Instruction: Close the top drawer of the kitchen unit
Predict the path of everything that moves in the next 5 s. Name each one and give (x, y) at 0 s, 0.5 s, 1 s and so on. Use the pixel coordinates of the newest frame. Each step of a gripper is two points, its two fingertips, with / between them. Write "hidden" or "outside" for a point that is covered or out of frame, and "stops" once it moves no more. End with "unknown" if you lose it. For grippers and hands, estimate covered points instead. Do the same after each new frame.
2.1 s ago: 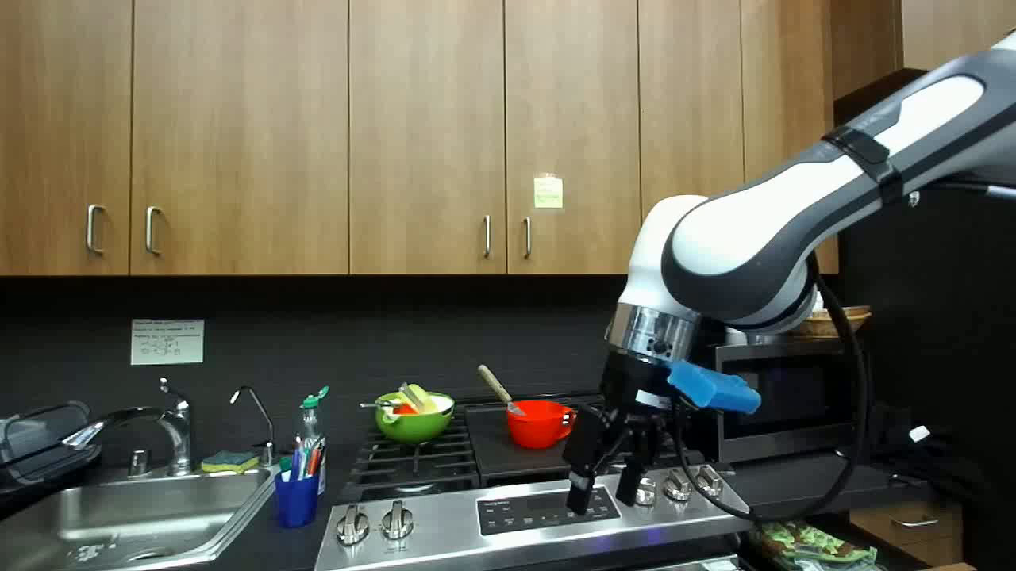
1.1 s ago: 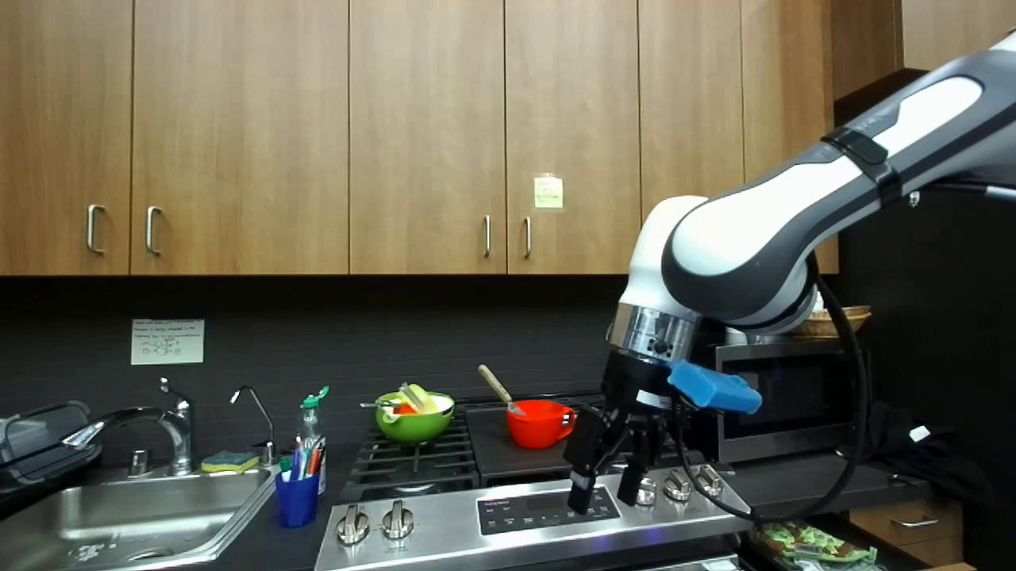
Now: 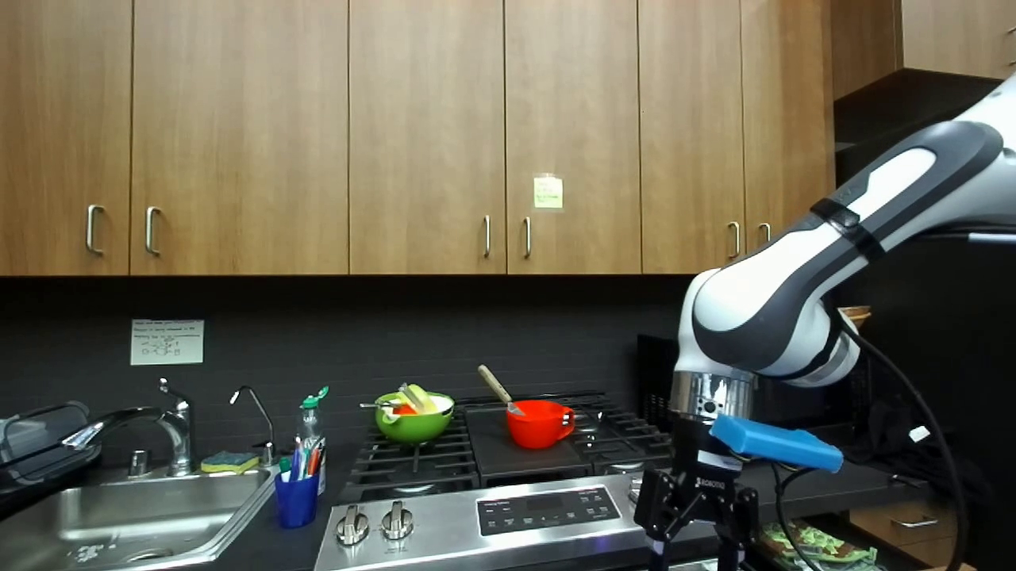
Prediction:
gripper: outside outside (798, 568)/outside (785, 565)/(722, 569) (706, 529)/(636, 525) (626, 468)/(564, 458) (587, 452)/(533, 438) (562, 469)/(517, 456) (564, 497)/(530, 488) (567, 503)/(532, 494) (574, 513)/(540, 507)

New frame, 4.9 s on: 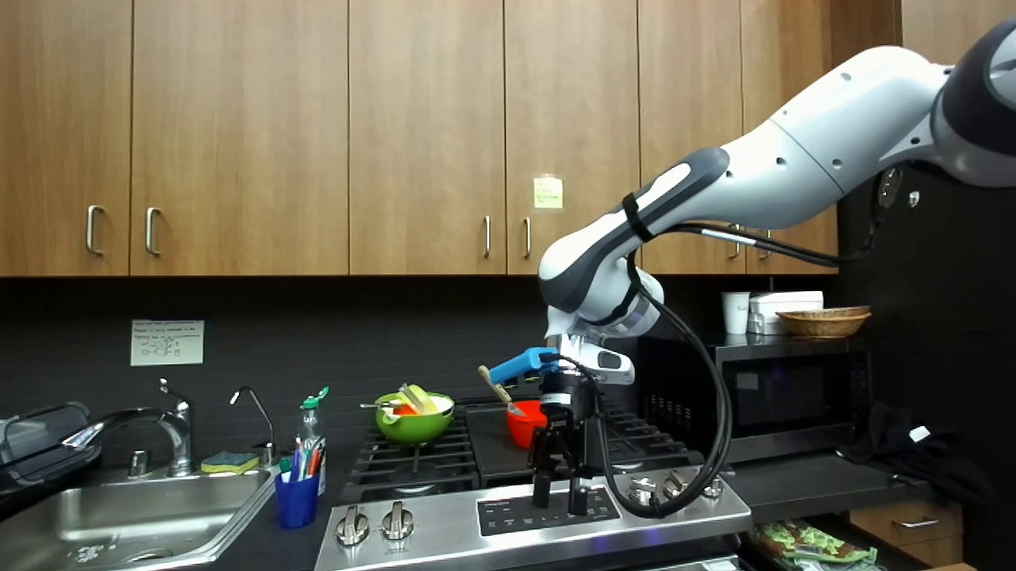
gripper: (574, 514)/(540, 507) (574, 512)/(539, 506) (574, 514)/(540, 508) (658, 559)/(612, 558) outside outside outside outside outside outside outside

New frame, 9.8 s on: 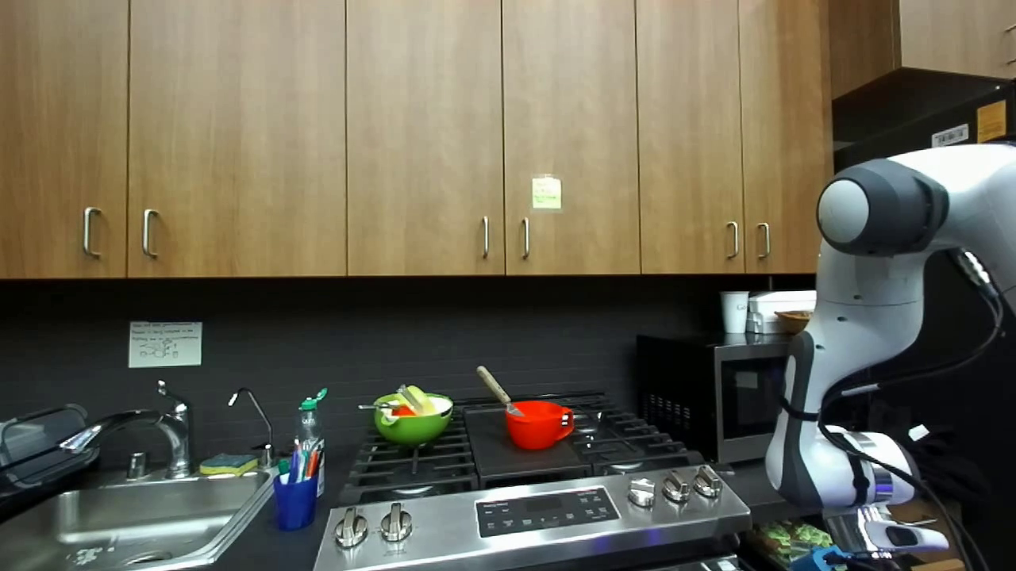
wooden drawer with metal handle: (838, 555) (838, 555) (838, 555) (838, 555) (838, 555) (838, 555) (831, 553) (823, 550) (811, 547) (797, 542) (791, 540)
gripper: outside outside outside outside outside outside outside outside outside outside outside/(755, 569)

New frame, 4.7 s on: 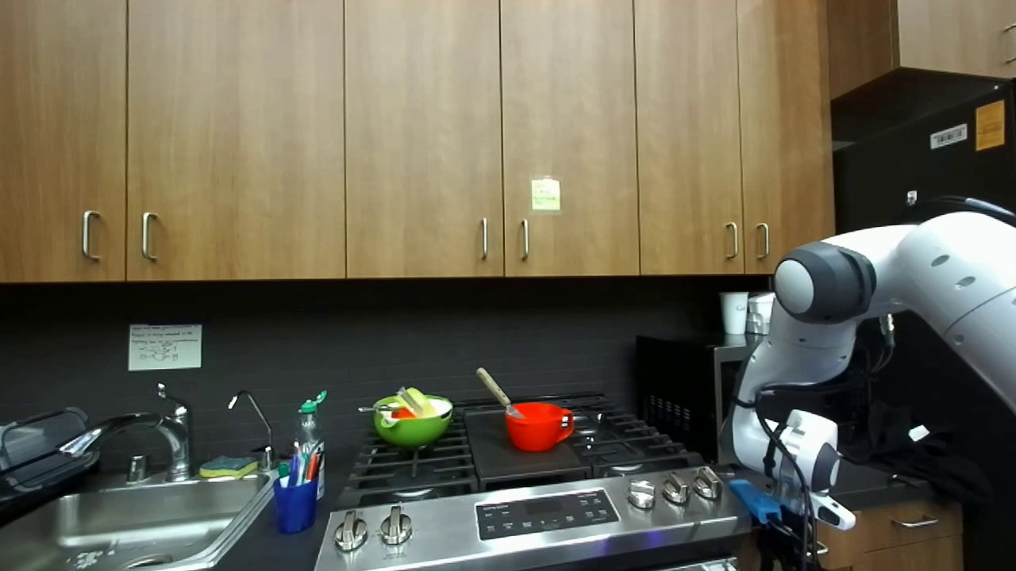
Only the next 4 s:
gripper: outside outside/(746, 565) outside/(734, 558) outside/(744, 557) outside/(767, 551) (783, 556)/(764, 518) (749, 513)/(731, 473) (729, 491)/(713, 452) (742, 521)/(707, 480)

